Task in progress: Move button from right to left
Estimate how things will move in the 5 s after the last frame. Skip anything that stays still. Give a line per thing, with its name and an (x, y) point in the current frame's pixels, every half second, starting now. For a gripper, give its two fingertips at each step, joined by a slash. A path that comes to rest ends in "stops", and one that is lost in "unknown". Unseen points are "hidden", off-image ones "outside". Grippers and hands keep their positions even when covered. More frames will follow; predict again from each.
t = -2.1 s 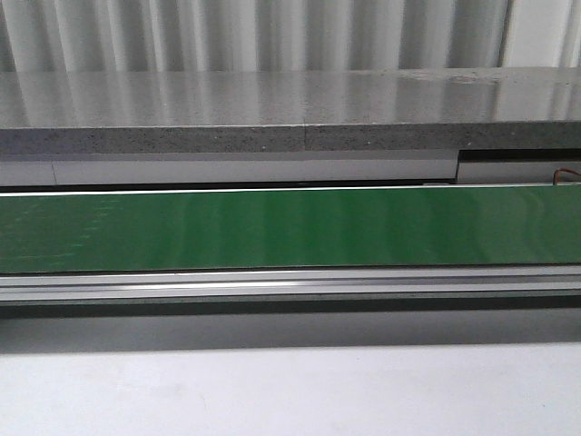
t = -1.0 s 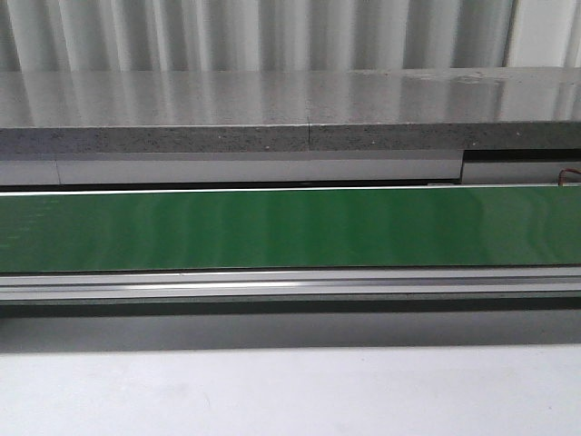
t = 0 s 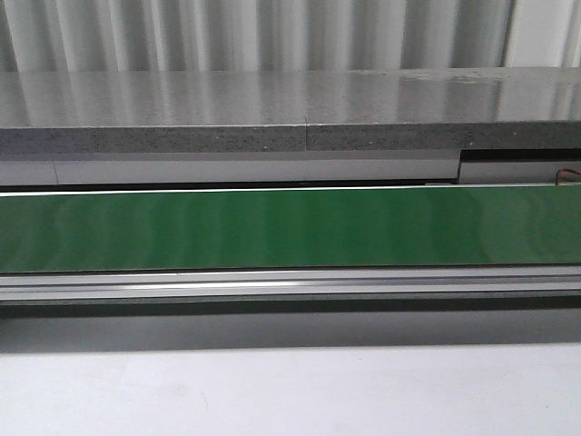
push button with yellow cap and blue base: hidden hidden hidden hidden hidden hidden hidden (572, 196) (561, 200) (544, 208) (519, 210)

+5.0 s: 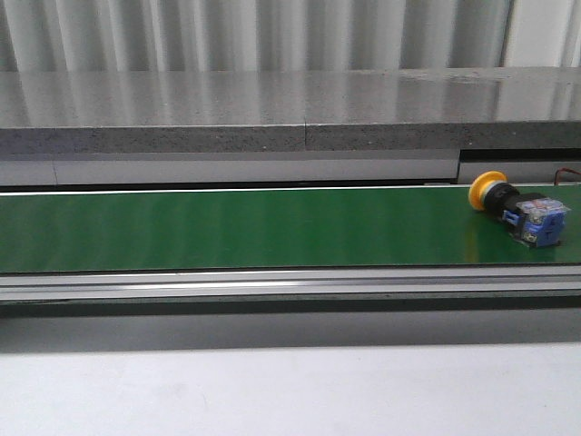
push button with yellow cap and blue base: (519, 210) (485, 210) (451, 211) (416, 211) (381, 212) (346, 213) (311, 213) (277, 214) (243, 215) (214, 215) (185, 216)
robot's left gripper: outside outside outside outside outside outside outside (5, 144)/(92, 122) (155, 165)/(234, 156) (179, 223)/(255, 222) (184, 237)/(219, 239)

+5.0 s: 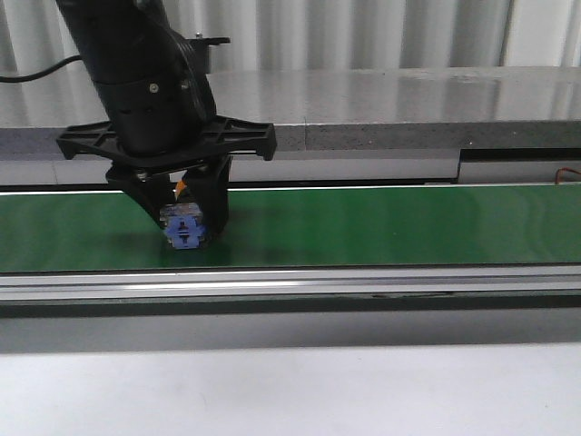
push button with yellow cap and blue base: (185, 216) (146, 150) hidden hidden hidden hidden hidden hidden hidden hidden hidden
robot's left gripper: (184, 237)/(219, 239) (18, 93)/(58, 99) outside outside outside outside outside outside stops

